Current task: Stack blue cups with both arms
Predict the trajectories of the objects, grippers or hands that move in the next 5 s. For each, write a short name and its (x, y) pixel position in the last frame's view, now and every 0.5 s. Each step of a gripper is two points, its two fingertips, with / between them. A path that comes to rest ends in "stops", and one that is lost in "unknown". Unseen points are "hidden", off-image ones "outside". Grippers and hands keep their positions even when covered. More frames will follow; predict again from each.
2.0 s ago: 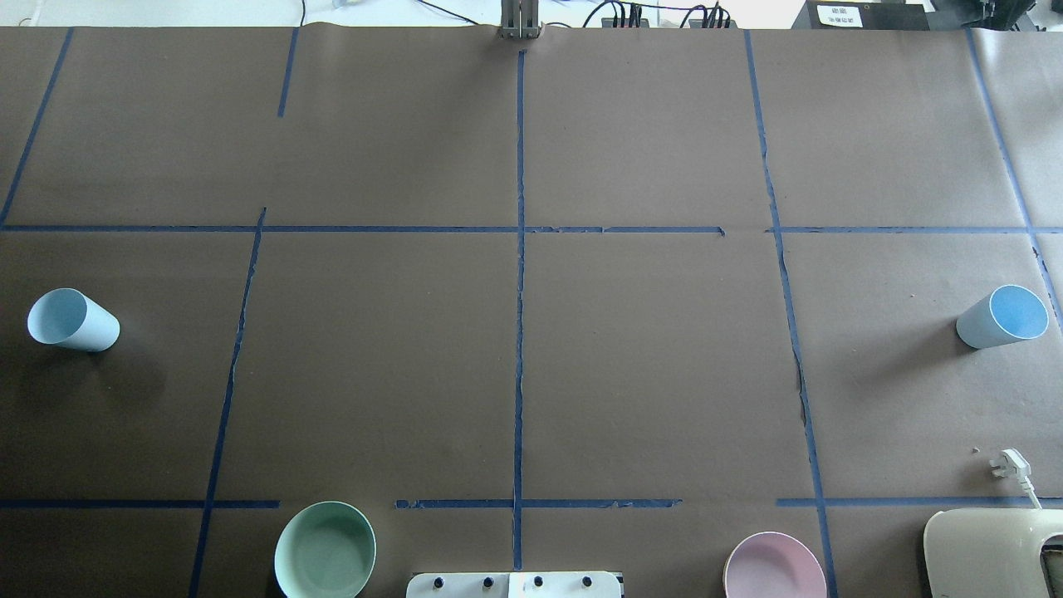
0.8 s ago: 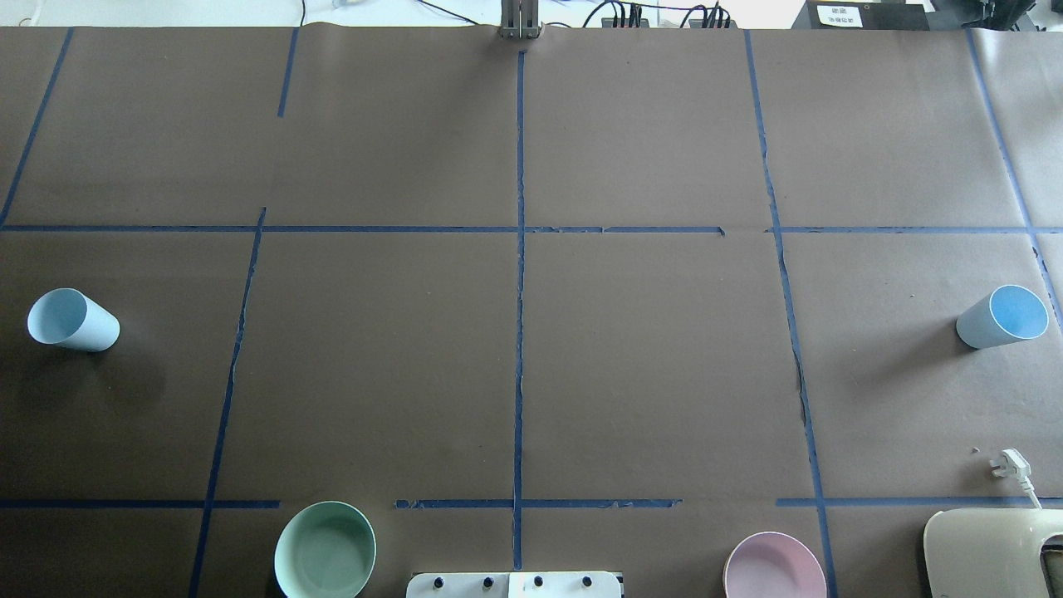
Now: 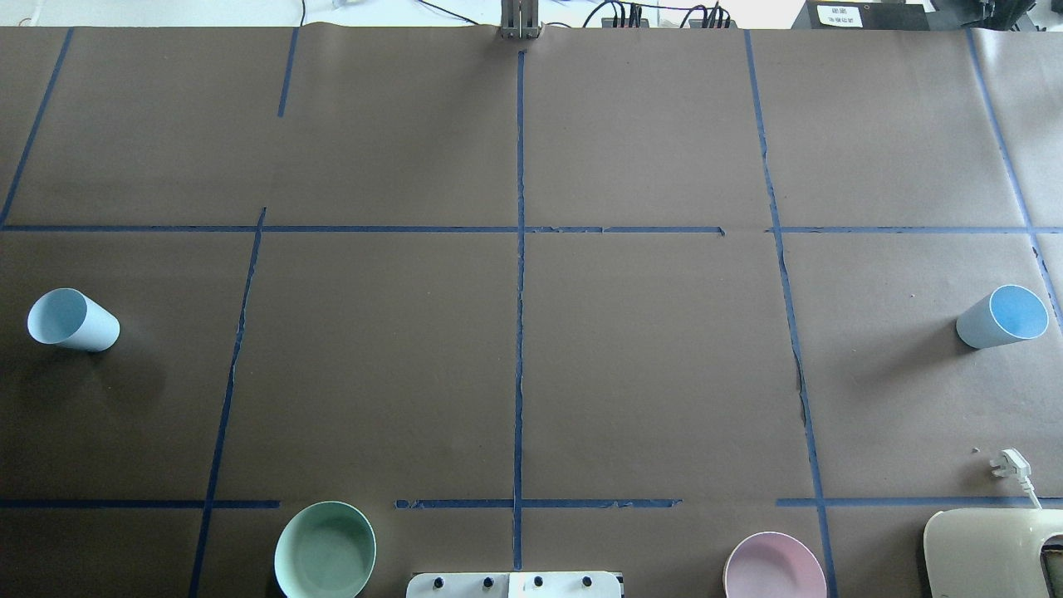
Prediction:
light blue cup: (73, 319) (73, 319) (73, 319) (73, 319) (74, 319) (87, 313) (227, 242) (461, 265) (518, 300) stops
robot's left gripper: outside outside outside outside/(42, 304) (9, 330)/(66, 331) (58, 322)/(77, 322) (214, 249)/(216, 249) (438, 275)/(440, 274) (494, 305)/(496, 305) (492, 311)/(495, 311) (473, 308)/(516, 304)

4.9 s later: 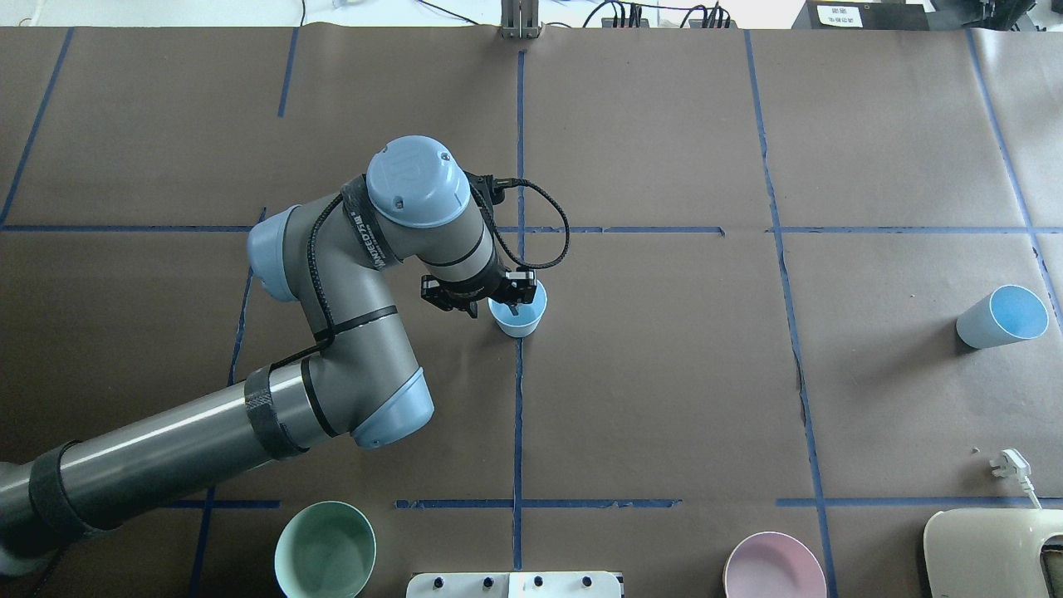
blue cup: (1003, 316) (1003, 316) (1003, 316) (1003, 316) (971, 308) (879, 285) (770, 262) (558, 260) (513, 274) (512, 284) (513, 291)
robot's left gripper: (481, 311)/(509, 309) (412, 248)/(478, 236) (376, 211)/(442, 194) (373, 209)/(439, 191) (370, 209)/(437, 191) (323, 201)/(389, 182) (210, 199)/(274, 190) (172, 206)/(236, 201) stops
robot's right gripper: outside (1052, 264)/outside (1010, 294)/outside (1004, 306)/(1060, 305) (1002, 319)/(1020, 319) (975, 298)/(977, 298) (782, 272)/(785, 273) (581, 276)/(584, 277) (536, 287)/(539, 288) (535, 296)/(538, 297) (535, 299)/(539, 301)

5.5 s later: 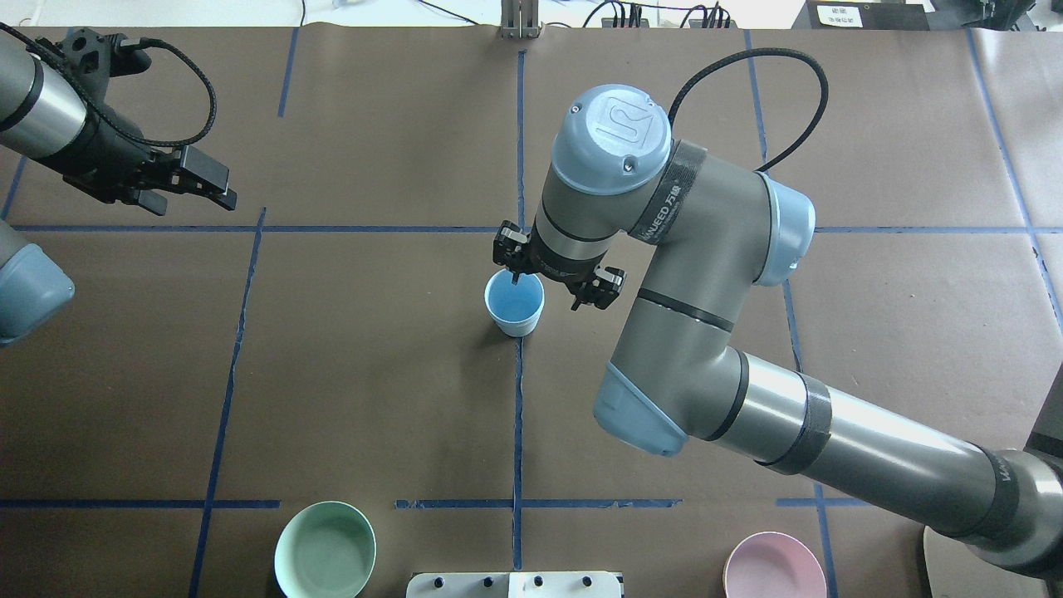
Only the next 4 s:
robot's left gripper: (168, 210)/(232, 205) (71, 200)/(133, 209) outside outside outside outside outside outside outside
robot's right gripper: (522, 280)/(572, 301) (666, 246)/(733, 258) (929, 221)/(996, 219) outside outside outside outside stops

